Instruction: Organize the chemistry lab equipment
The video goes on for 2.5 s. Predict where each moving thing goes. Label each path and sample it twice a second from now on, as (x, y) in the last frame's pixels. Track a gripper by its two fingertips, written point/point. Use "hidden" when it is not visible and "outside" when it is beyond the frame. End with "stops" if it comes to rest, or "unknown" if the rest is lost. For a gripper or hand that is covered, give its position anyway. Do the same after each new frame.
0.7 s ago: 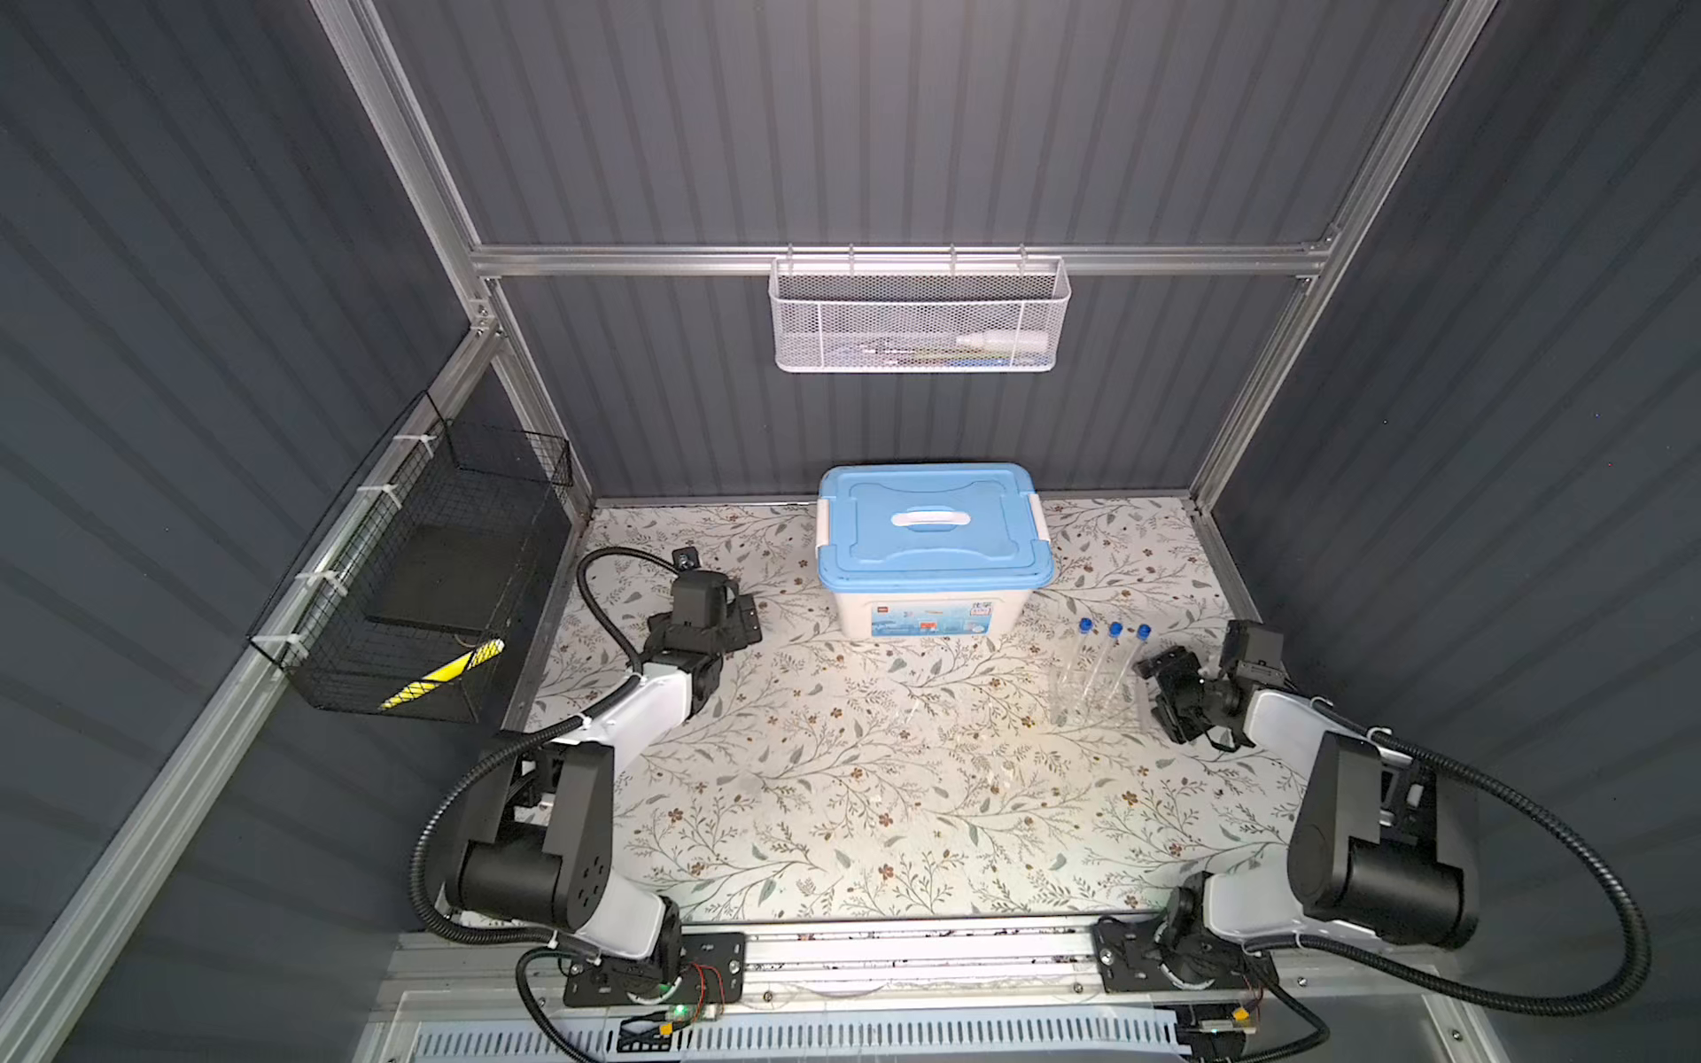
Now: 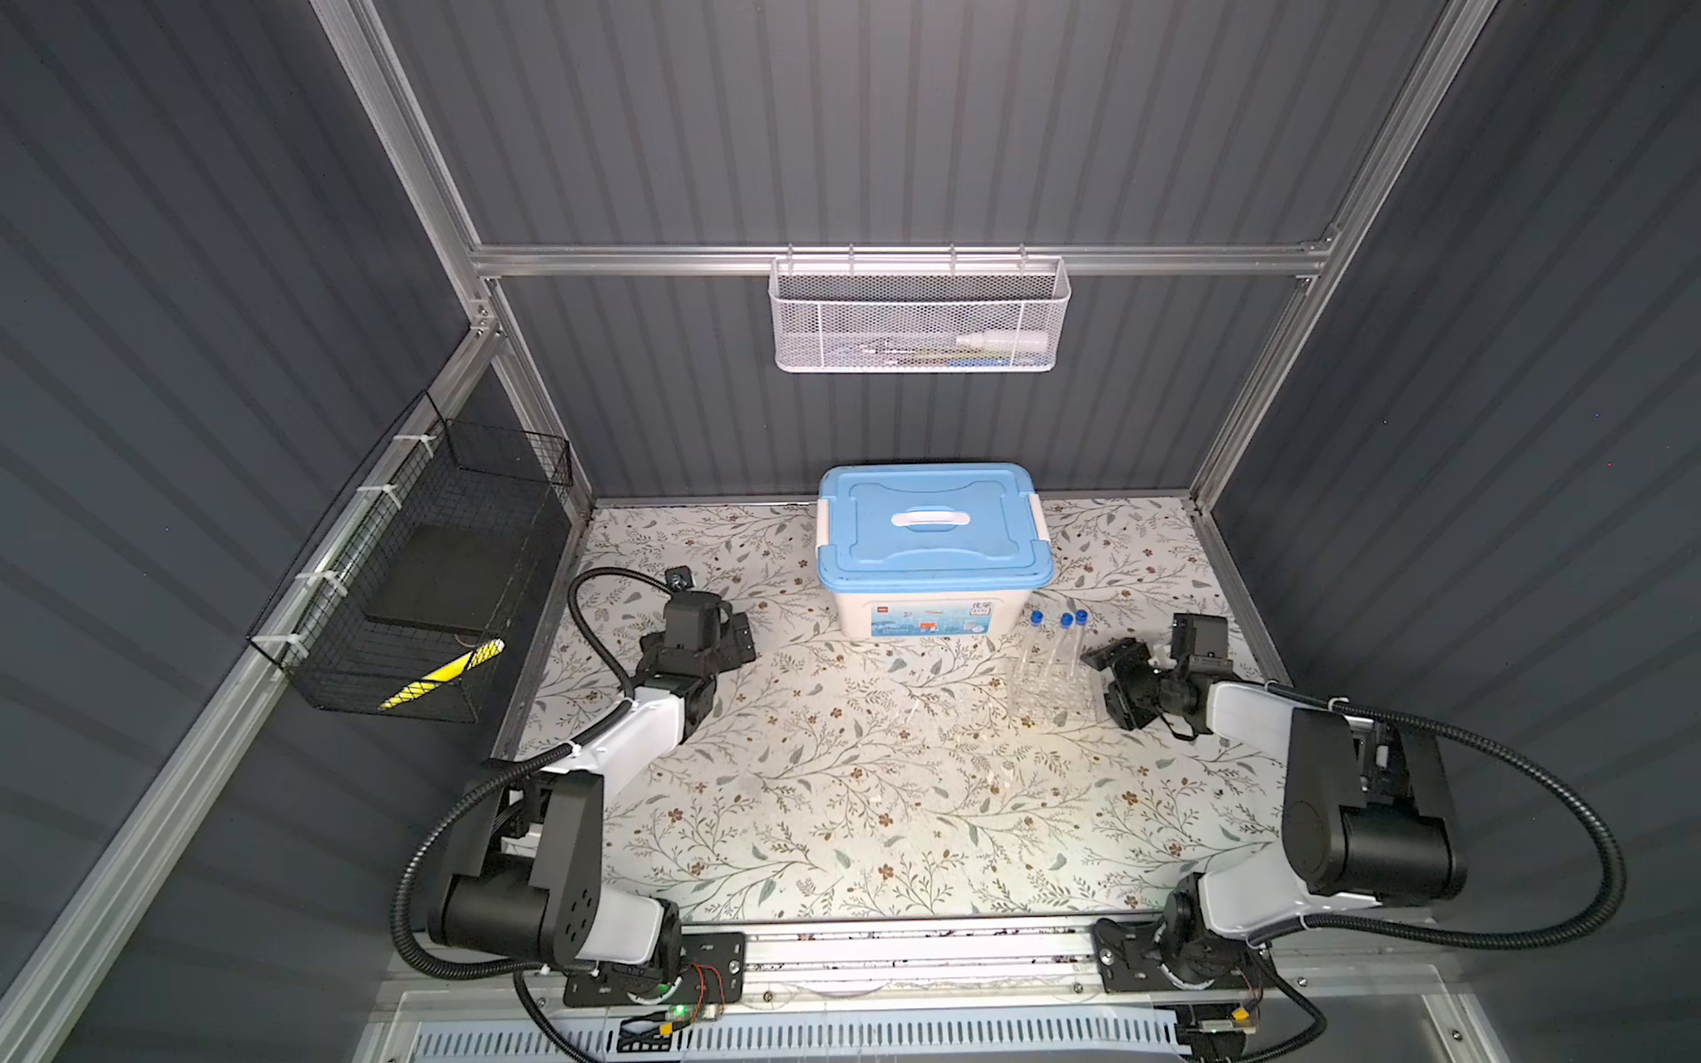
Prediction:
right gripper: (1084, 656)/(1108, 702) (1075, 645)/(1096, 690) (1124, 604)/(1116, 637) (1118, 620)/(1110, 660) stops

